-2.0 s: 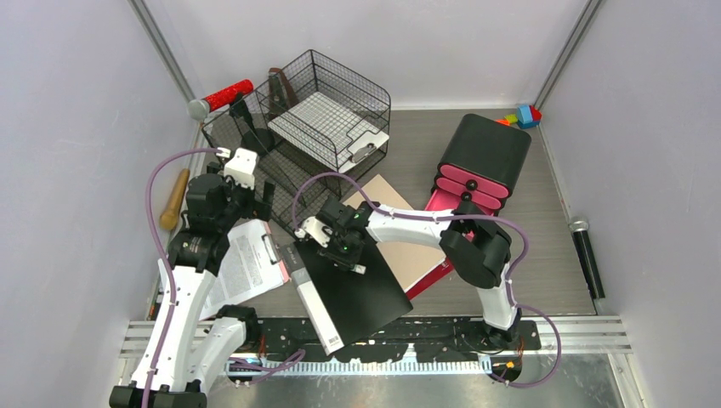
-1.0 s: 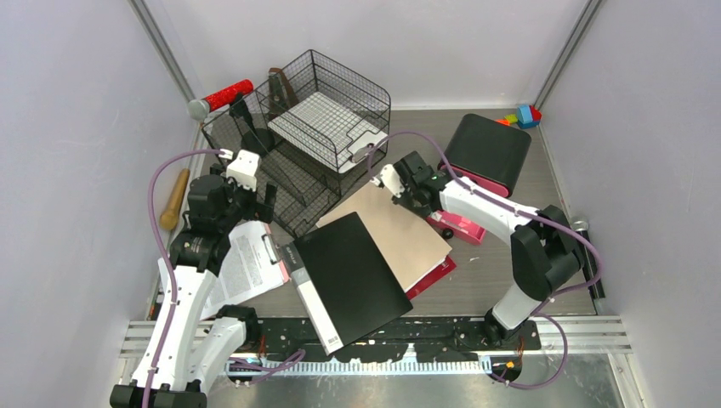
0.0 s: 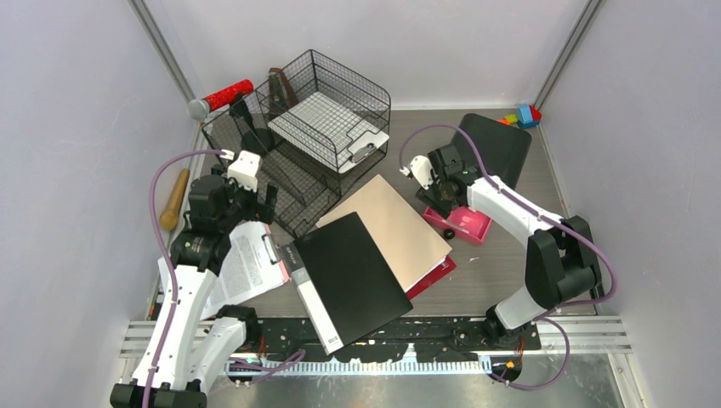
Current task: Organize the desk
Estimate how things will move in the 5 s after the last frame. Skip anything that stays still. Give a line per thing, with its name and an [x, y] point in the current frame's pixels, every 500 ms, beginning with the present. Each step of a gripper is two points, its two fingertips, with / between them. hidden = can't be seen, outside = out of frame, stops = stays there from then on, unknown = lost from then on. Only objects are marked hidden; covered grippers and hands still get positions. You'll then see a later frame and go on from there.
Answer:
pink drawer with black knob: [457, 220] [457, 220] [459, 218] [462, 212] [465, 206] [468, 199] [471, 196] stops
robot's right gripper: [442, 211]/[453, 196] [450, 230]/[460, 215] [455, 256]/[463, 242] [459, 252]/[467, 239] [463, 240]/[472, 227] [461, 231]/[471, 219] [461, 226]/[472, 213] [471, 221]/[481, 207] [485, 224]/[493, 209] [454, 221]/[465, 207] [428, 209]/[436, 196]

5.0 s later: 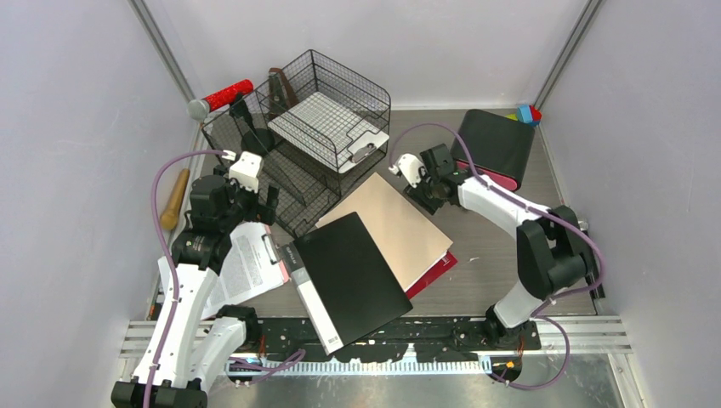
tan notebook: [384, 231] [384, 231] [384, 231] [384, 231] [384, 231] [384, 231] [384, 231] [384, 231] [384, 232] [387, 233] [400, 227]
black and pink drawer unit: [488, 159] [490, 159] [496, 160] [507, 164] stops
pink drawer with black knob: [475, 195] [475, 195] hidden hidden [500, 204] stops
robot's right gripper: [426, 206]/[435, 194] [429, 194]/[437, 183] [443, 205]/[450, 194] [448, 210]/[460, 195] [418, 209]/[436, 194] [404, 218]/[420, 206] [399, 214]/[415, 202] [392, 214]/[406, 203] [392, 211]/[399, 206] [397, 208]/[403, 205] [414, 193]/[419, 190]

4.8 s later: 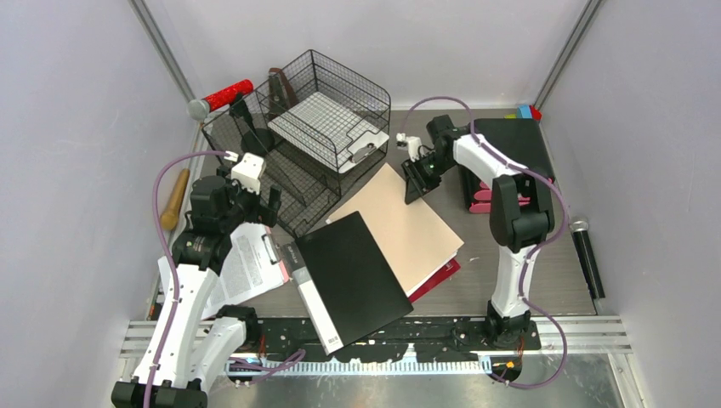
tan notebook: [394, 231] [413, 217] [425, 209] [416, 222] [408, 233] [402, 245] [400, 250] [398, 245] [398, 245] [380, 207] [362, 229]
robot's left gripper: [246, 188]/[280, 200] [248, 188]/[281, 201] [261, 179]/[292, 195] [267, 182]/[296, 197] [270, 183]/[299, 199] [321, 181]/[338, 203] [345, 192]/[351, 219] [356, 210]/[354, 235] [356, 227]/[356, 227] [349, 193]/[349, 193] [338, 219]/[338, 220]
robot's right gripper: [408, 202]/[412, 199] [421, 187]/[425, 184] [428, 173]/[431, 171] [407, 196]/[410, 193] [403, 201]/[406, 198] [397, 211]/[399, 207] [395, 221]/[397, 217] [393, 217]/[394, 213] [394, 218]/[396, 214] [392, 214]/[404, 189] [388, 215]/[396, 191]

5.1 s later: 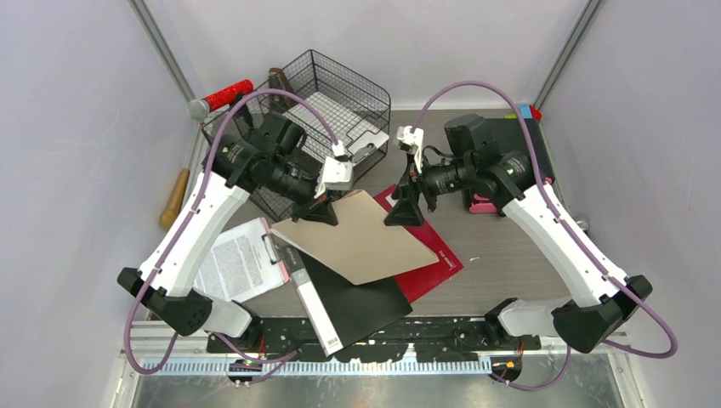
tan notebook: [356, 237] [362, 238] [361, 238] [361, 236] [355, 202] [324, 139] [300, 86] [281, 88] [270, 97] [267, 110] [266, 115]
robot's left gripper: [339, 222]/[339, 222] [345, 220]/[345, 221] [345, 220]/[345, 221] [345, 213]/[345, 224] [290, 179]/[307, 216] [247, 158]/[281, 184] [247, 156]/[281, 180] [250, 157]/[283, 181] [260, 161]/[290, 186] [264, 166]/[293, 192] [265, 166]/[294, 193]
robot's right gripper: [385, 221]/[391, 197] [381, 230]/[383, 213] [381, 233]/[383, 222] [382, 230]/[383, 226] [374, 197]/[376, 193] [343, 130]/[346, 127] [319, 85]/[322, 83] [302, 89]/[305, 87] [293, 108]/[296, 106] [290, 110]/[293, 107] [293, 116]/[296, 114]

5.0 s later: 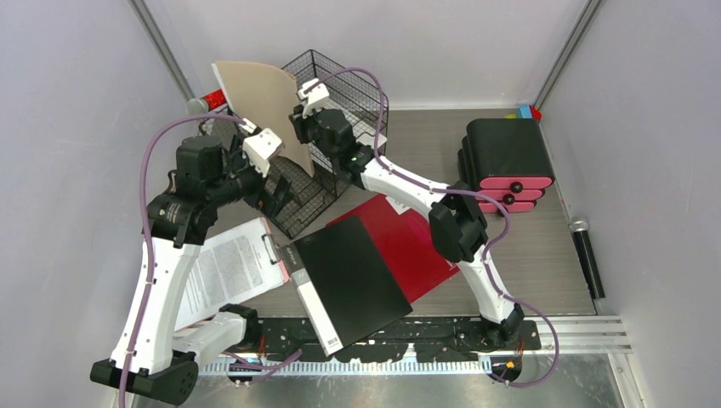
tan notebook: [266, 115] [267, 113] [268, 116] [268, 128] [266, 131] [265, 136] [268, 138] [266, 137] [264, 127] [266, 117] [255, 107]
robot's left gripper: [266, 166]/[294, 193] [266, 167]/[294, 194] [259, 151]/[291, 179] [259, 151]/[291, 178] [257, 152]/[289, 178] [250, 160]/[284, 188] [247, 170]/[280, 198] [246, 172]/[279, 199] [250, 167]/[282, 194] [253, 160]/[286, 185] [254, 157]/[287, 182]
robot's right gripper: [293, 116]/[297, 114] [294, 116]/[298, 115] [292, 121]/[296, 119] [284, 132]/[288, 129] [281, 135]/[285, 132] [278, 150]/[285, 144] [282, 150]/[286, 146] [278, 149]/[283, 145] [280, 140]/[286, 136] [278, 127]/[283, 124] [267, 116]/[272, 113]

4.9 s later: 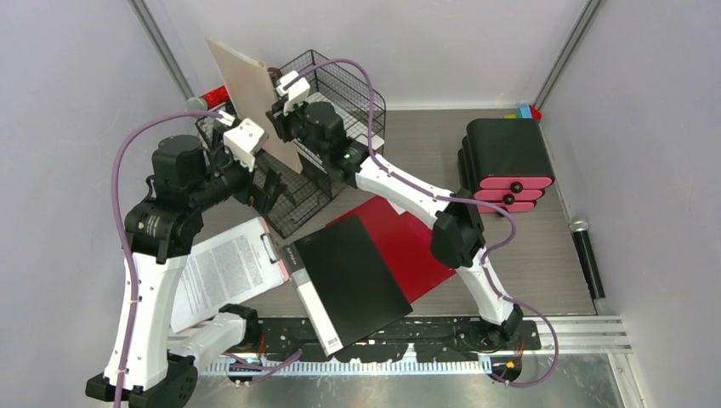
tan notebook: [255, 106] [258, 117] [264, 131] [270, 141] [274, 143] [272, 140] [263, 121] [255, 109] [255, 109] [255, 111] [257, 117]
robot's left gripper: [254, 158]/[287, 183] [254, 156]/[287, 182] [251, 160]/[285, 185] [245, 168]/[279, 193] [242, 171]/[277, 196] [243, 174]/[277, 199] [245, 167]/[279, 191] [248, 161]/[282, 184] stops
robot's right gripper: [266, 114]/[272, 111] [272, 123]/[277, 119] [280, 145]/[285, 141] [284, 155]/[289, 149] [290, 157]/[294, 151] [287, 153]/[292, 148] [279, 135]/[284, 131] [278, 125]/[283, 121] [279, 126]/[284, 123] [278, 128]/[283, 125] [277, 136]/[282, 133]

